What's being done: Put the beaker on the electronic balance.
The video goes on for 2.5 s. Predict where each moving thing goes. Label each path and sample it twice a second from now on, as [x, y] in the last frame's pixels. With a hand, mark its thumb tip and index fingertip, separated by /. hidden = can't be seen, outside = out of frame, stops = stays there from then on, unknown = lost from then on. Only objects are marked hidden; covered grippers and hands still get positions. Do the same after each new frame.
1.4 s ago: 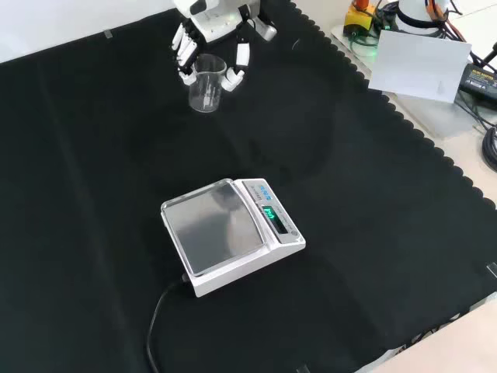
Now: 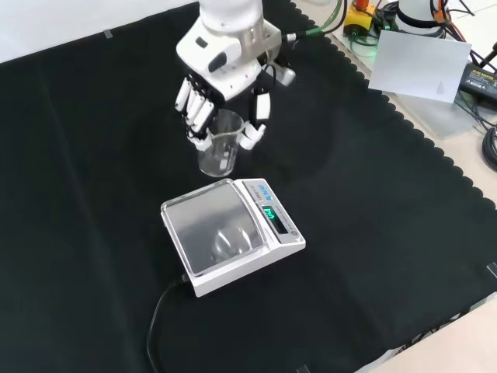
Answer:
clear glass beaker: [221, 143] [230, 168] [228, 189] [219, 199] [212, 202] [211, 204]
white robot hand: [243, 144]/[205, 148] [252, 168]/[214, 174] [250, 188]/[210, 195] [239, 199]/[200, 205] [232, 202]/[194, 208] [230, 203]/[192, 211]

